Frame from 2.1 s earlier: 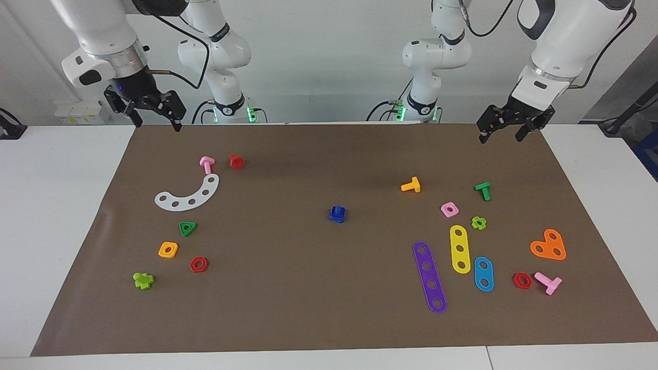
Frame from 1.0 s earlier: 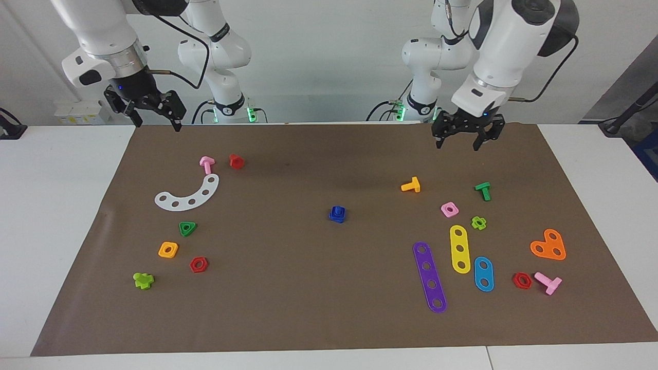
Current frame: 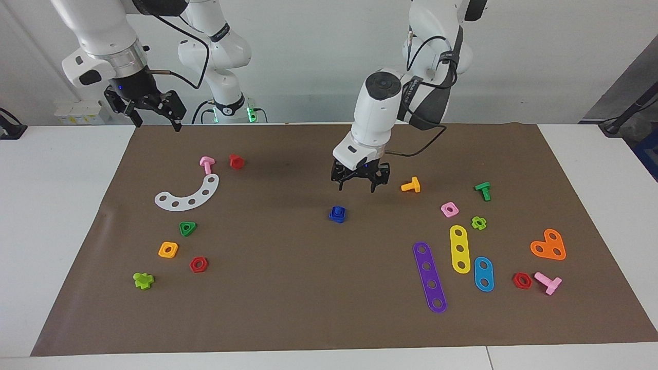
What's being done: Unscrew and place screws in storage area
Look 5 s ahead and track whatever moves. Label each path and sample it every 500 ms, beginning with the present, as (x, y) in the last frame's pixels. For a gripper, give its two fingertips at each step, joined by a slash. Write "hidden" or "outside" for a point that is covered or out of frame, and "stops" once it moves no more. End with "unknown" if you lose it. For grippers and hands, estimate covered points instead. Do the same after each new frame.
robot's left gripper: (341, 188)/(370, 190) (329, 205)/(357, 207) (324, 210)/(350, 213) (323, 209)/(347, 213) (324, 210)/(348, 214) (325, 210)/(347, 214) (326, 211)/(346, 214) stops

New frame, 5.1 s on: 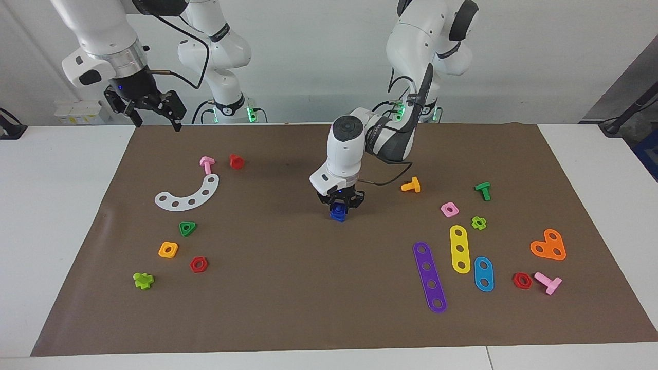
blue square nut: (339, 209) (348, 206) (379, 208) (416, 220) stops
robot's left gripper: (331, 208)/(345, 210) (334, 205)/(348, 207) (371, 206)/(386, 207) (412, 220)/(427, 222) (414, 218)/(427, 220) (433, 201)/(463, 205) (482, 171)/(515, 172) (504, 141)/(537, 140) (492, 146)/(526, 146) (498, 144)/(532, 144) (506, 156)/(540, 157)
robot's right gripper: (141, 125)/(178, 129) (141, 125)/(178, 129) (141, 125)/(178, 129) (139, 123)/(176, 127) (186, 153)/(223, 152) (280, 191)/(312, 190) (323, 206)/(352, 205) (327, 214)/(347, 214) (331, 215)/(344, 214) (335, 213)/(344, 212) (336, 213)/(343, 212)

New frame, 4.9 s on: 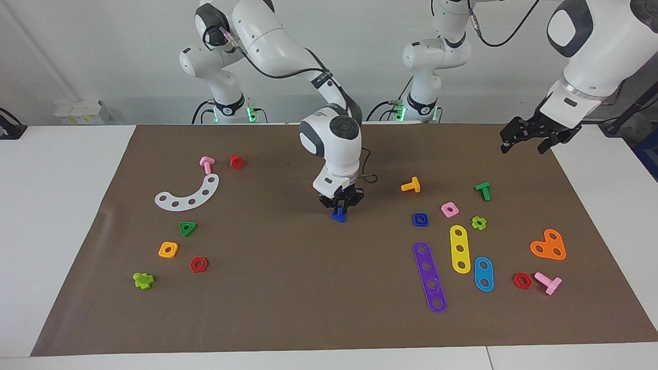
blue screw: (339, 215) (339, 215) (268, 211) (211, 221) (214, 228) stops
robot's left gripper: (504, 151)/(538, 151) (501, 157)/(535, 157) (491, 152)/(524, 152) (497, 148)/(532, 149) (505, 145)/(540, 145) (506, 152)/(541, 152) (506, 151)/(541, 152) (503, 151)/(538, 152) (506, 149)/(540, 148) stops
robot's right gripper: (335, 213)/(344, 212) (337, 213)/(343, 212) (264, 207)/(271, 207) (204, 220)/(211, 220) (211, 225)/(217, 225) (204, 228)/(218, 229) (171, 211)/(204, 212) (135, 144)/(171, 147) (128, 129)/(166, 133) (134, 130)/(172, 134) (134, 130)/(171, 133)

